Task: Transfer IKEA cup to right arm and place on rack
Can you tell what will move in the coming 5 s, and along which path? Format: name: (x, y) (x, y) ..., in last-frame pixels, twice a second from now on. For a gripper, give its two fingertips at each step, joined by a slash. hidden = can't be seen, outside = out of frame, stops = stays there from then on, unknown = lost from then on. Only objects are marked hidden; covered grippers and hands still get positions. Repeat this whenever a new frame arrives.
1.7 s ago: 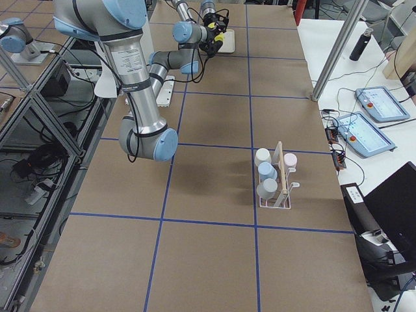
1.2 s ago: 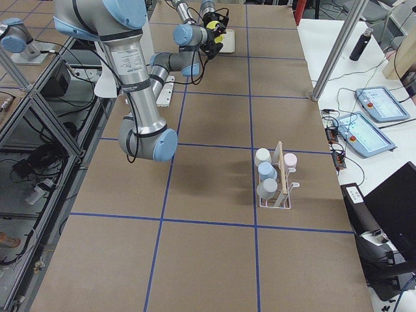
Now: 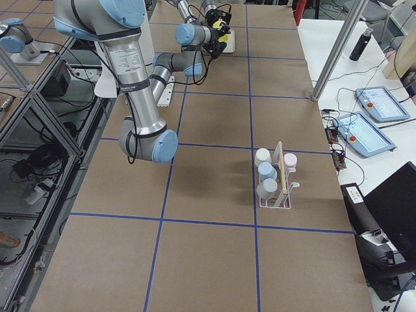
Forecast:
yellow cup: (222, 37) (246, 57) (270, 78) (305, 113) (315, 138) (315, 155) (305, 163) (299, 168) (297, 169) (295, 170) (293, 171)
robot's left gripper: (216, 42)/(221, 26) (225, 43)/(228, 30) (229, 46)/(231, 35) (230, 46)/(230, 38) (231, 45)/(230, 38) (232, 45)/(231, 37) stops
robot's right gripper: (229, 33)/(222, 43) (253, 50)/(246, 62) (284, 79)/(279, 91) (316, 106)/(313, 117) (331, 132)/(328, 142) (324, 151)/(322, 162) (314, 158)/(311, 170) (310, 162)/(307, 173) (306, 164)/(303, 175) (303, 166)/(300, 177) (301, 164)/(298, 175)

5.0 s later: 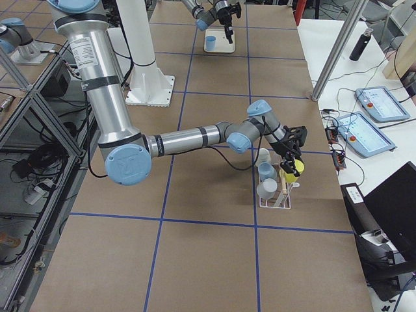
light blue cup: (210, 43) (210, 43) (210, 43) (210, 43) (210, 43) (210, 43) (210, 43) (210, 43) (209, 43) (214, 42) (224, 40)
robot's left gripper: (232, 43)/(232, 35) (233, 43)/(233, 35) (246, 32)/(246, 27) (250, 27)/(249, 27) (247, 22)/(246, 25) (232, 23)/(231, 27) (216, 33)/(215, 38) (211, 36)/(210, 41) (210, 39)/(209, 40) (210, 36)/(209, 36) (220, 33)/(220, 33)
robot's right gripper: (301, 165)/(298, 176) (302, 154)/(298, 169) (303, 139)/(300, 155) (287, 118)/(286, 134) (274, 106)/(274, 121) (267, 101)/(267, 116) (265, 97)/(264, 113) (264, 97)/(264, 112) (264, 96)/(263, 112) (263, 94)/(262, 110) (260, 91)/(259, 106)

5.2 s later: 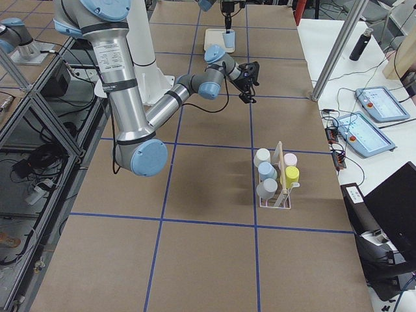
light blue cup: (229, 39) (237, 38) (246, 38) (254, 37) (250, 37) (246, 38) (242, 38) (238, 38) stops
robot's left gripper: (228, 36)/(228, 36) (242, 38)/(243, 38) (251, 37)/(251, 37) (250, 39)/(250, 38) (248, 39)/(249, 39) (243, 41)/(243, 40) (236, 40)/(236, 40) (234, 39)/(234, 39) stops
robot's right gripper: (258, 87)/(255, 102) (253, 72)/(248, 89) (251, 55)/(241, 71) (249, 43)/(237, 57) (249, 37)/(236, 50) (245, 35)/(233, 48) stops

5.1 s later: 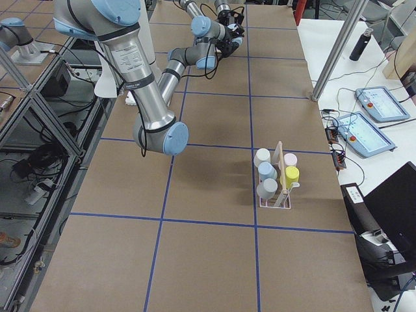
light blue cup: (235, 38) (235, 38) (248, 48) (268, 68) (296, 97) (318, 132) (332, 165) (323, 171) (315, 177) (310, 179) (304, 182)
robot's left gripper: (231, 39)/(231, 39) (230, 41)/(232, 35) (235, 42)/(240, 28) (244, 43)/(248, 30) (248, 46)/(252, 36) stops
robot's right gripper: (243, 35)/(232, 46) (242, 35)/(233, 43) (253, 39)/(244, 49) (273, 58)/(267, 71) (303, 87)/(298, 99) (339, 132)/(335, 144) (343, 160)/(340, 171) (331, 169)/(328, 181) (326, 171)/(323, 183) (317, 177)/(313, 189) (310, 178)/(307, 190)

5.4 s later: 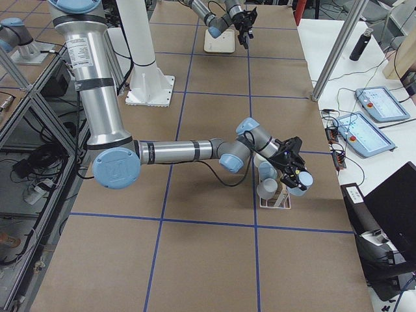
light blue cup: (300, 183) (297, 186) (295, 189) stops
robot's left gripper: (248, 48)/(252, 39) (248, 48)/(252, 39) (248, 48)/(252, 39) (249, 47)/(253, 37) (262, 36)/(263, 33) (270, 14)/(268, 18) outside/(262, 3) outside outside outside outside
robot's right gripper: (309, 177)/(305, 189) (307, 180)/(303, 192) (306, 181)/(302, 193) (306, 172)/(301, 188) (305, 161)/(305, 177) (301, 171)/(309, 190) (282, 187)/(294, 208) (266, 197)/(279, 219) (261, 199)/(274, 221) (262, 189)/(275, 209) (262, 181)/(275, 200)

